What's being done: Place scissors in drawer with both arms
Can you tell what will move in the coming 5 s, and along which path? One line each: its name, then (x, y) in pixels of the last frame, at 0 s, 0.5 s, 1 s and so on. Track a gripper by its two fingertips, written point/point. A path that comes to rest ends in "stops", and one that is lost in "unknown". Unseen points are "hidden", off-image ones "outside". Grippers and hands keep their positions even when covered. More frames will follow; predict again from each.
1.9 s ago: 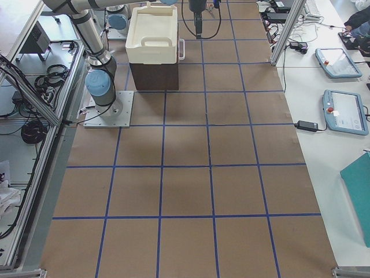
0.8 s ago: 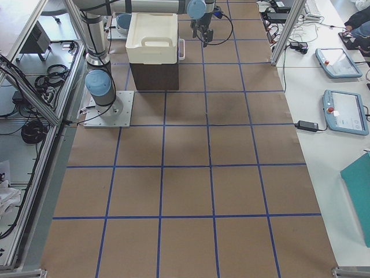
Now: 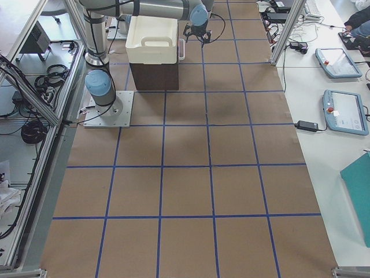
wooden drawer with white handle: (166, 52) (166, 52) (166, 52) (167, 52) (169, 52) (170, 52) (172, 52) stops
robot's left gripper: outside outside outside (217, 1)/(206, 2) (217, 3)/(207, 5) (215, 7)/(206, 8) (215, 9)/(206, 10) (213, 10)/(208, 11) (213, 11)/(209, 11) (213, 9)/(209, 9) (213, 4)/(210, 4)
robot's right gripper: (188, 42)/(202, 47) (184, 46)/(198, 50) (183, 49)/(196, 53) (182, 50)/(196, 54) (183, 52)/(197, 56) (190, 51)/(203, 54) (196, 51)/(209, 53) (196, 52)/(210, 55) (193, 53)/(207, 57) stops

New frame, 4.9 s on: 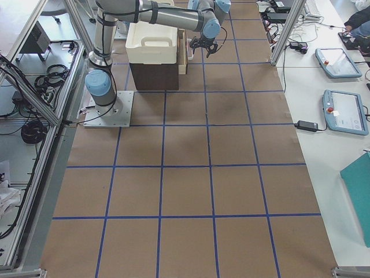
wooden drawer with white handle: (173, 52) (173, 52) (173, 52) (177, 52) (181, 52) (184, 52) (186, 52) (189, 52) stops
robot's left gripper: (213, 6)/(210, 6) (213, 1)/(210, 1) outside outside outside outside outside stops
robot's right gripper: (193, 54)/(206, 57) (192, 51)/(205, 55) (190, 53)/(203, 56) (195, 54)/(208, 57) (198, 55)/(212, 57) (200, 54)/(214, 56) (205, 55)/(219, 55) (208, 54)/(221, 54) (211, 53)/(225, 53) (215, 50)/(230, 50) (210, 47)/(227, 49)

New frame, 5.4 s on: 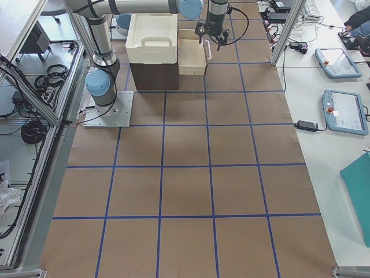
orange-handled scissors: hidden hidden hidden hidden (192, 35) (191, 39) (191, 41) (190, 43) (190, 45) (189, 47) (189, 48)
robot's left gripper: outside (207, 5)/(202, 6) (199, 19)/(194, 20) (192, 29)/(187, 29) (194, 35)/(189, 36) (193, 40)/(188, 40) (193, 41)/(188, 41) (194, 44)/(188, 44) (193, 46)/(188, 46) stops
robot's right gripper: (201, 43)/(218, 50) (202, 38)/(212, 49) (212, 36)/(215, 48) (211, 32)/(214, 43) stops

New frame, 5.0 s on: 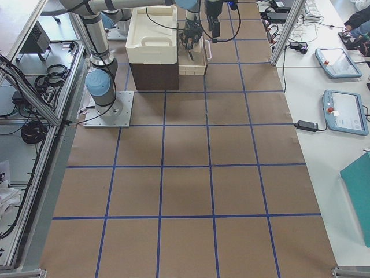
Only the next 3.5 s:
robot's left gripper: (191, 48)/(186, 48) (194, 47)/(185, 48) (196, 40)/(186, 41) (198, 19)/(187, 21) outside/(192, 1) outside outside outside

